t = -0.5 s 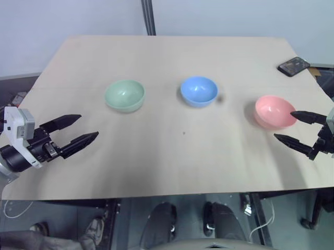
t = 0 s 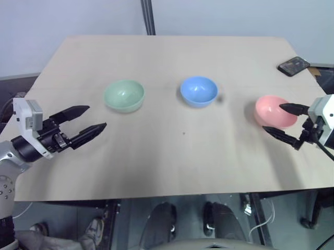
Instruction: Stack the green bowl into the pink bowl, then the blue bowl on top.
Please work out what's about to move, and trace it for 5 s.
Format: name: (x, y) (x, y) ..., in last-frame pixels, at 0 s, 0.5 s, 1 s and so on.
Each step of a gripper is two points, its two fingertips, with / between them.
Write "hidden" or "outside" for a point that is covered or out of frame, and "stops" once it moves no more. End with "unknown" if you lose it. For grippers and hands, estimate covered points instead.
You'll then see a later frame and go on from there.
pink bowl: (276, 113) (273, 109) (271, 106) (232, 112) (206, 122) (200, 124) (200, 124) (200, 124) (197, 124) (197, 124) (192, 125)
green bowl: (124, 96) (124, 96) (124, 96) (124, 96) (124, 96) (124, 96) (151, 88) (205, 113) (198, 120) (197, 121) (192, 122)
blue bowl: (199, 92) (199, 92) (199, 92) (199, 92) (199, 92) (199, 92) (199, 92) (199, 92) (195, 91) (194, 91) (192, 89)
left gripper: (90, 107)/(106, 124) (109, 111)/(123, 131) (129, 116)/(140, 137) (126, 107)/(141, 125) (122, 96)/(140, 110) (130, 102)/(138, 114) (156, 97)/(162, 106) (201, 127)/(204, 137) (174, 100)/(182, 121) (128, 114)/(138, 133) (120, 121)/(130, 141)
right gripper: (279, 105)/(262, 127) (269, 109)/(256, 122) (259, 113)/(250, 118) (228, 111)/(220, 122) (208, 106)/(200, 126) (214, 102)/(204, 121) (229, 102)/(216, 118) (261, 104)/(244, 119) (237, 92)/(226, 110) (210, 86)/(207, 105) (205, 97)/(206, 102)

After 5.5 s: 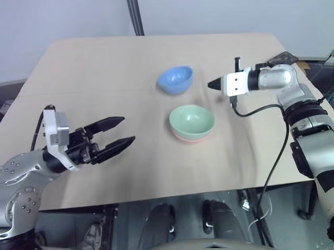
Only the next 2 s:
blue bowl: (175, 80) (178, 82) (182, 77) (186, 68) (202, 79)
right gripper: (208, 84)/(208, 86) (194, 83)/(196, 99) (191, 83)/(193, 95) (195, 82)/(195, 90) (215, 99)/(213, 104)

